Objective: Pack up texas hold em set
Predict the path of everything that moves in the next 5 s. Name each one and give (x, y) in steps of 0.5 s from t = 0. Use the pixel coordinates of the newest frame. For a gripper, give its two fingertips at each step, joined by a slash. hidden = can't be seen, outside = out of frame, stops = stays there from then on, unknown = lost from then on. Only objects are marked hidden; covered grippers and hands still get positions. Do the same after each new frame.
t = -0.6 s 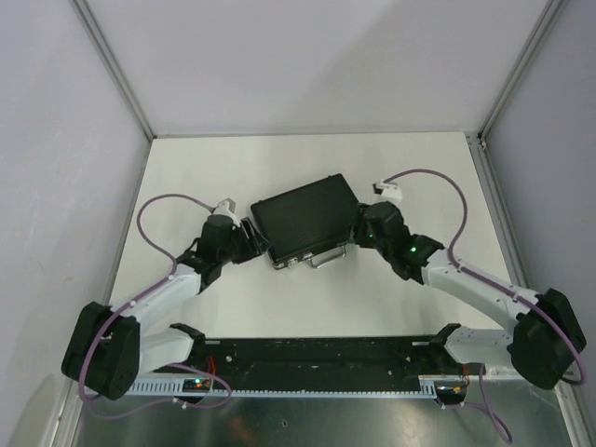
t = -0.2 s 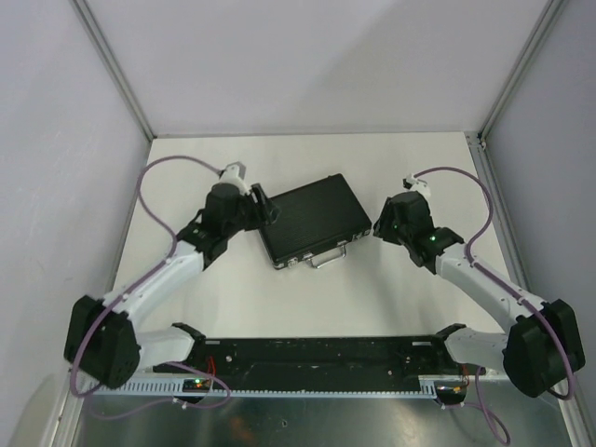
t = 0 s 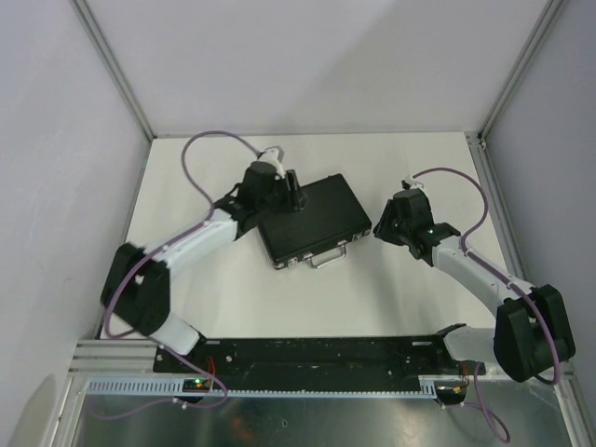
robot's left gripper: (292, 201)/(307, 199) (337, 217)/(350, 222) (338, 218)/(350, 222) (339, 218)/(350, 221) (340, 217)/(351, 221) (340, 217)/(351, 221) (343, 219)/(353, 223) stops
robot's right gripper: (375, 230)/(383, 232) (365, 231)/(368, 232) (364, 234)/(365, 234) (363, 233)/(363, 233) (362, 233)/(362, 233) (363, 234)/(363, 234) (362, 240)/(362, 240) (362, 257)/(364, 258) (359, 242)/(369, 243) (359, 243)/(364, 244) (362, 247)/(364, 247)

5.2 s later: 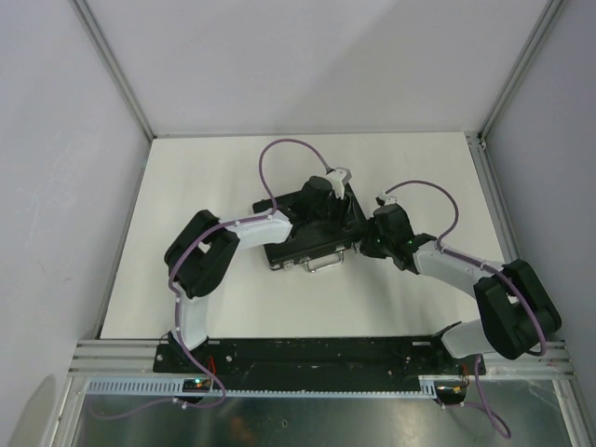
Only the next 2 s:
robot's left gripper: (347, 220)/(357, 224) (347, 220)/(357, 224) (347, 220)/(357, 224) (333, 221)/(356, 228) (279, 219)/(308, 226)
robot's right gripper: (361, 248)/(363, 248) (357, 249)/(362, 249) (357, 241)/(365, 242) (370, 239)/(386, 241) (401, 234)/(432, 244)

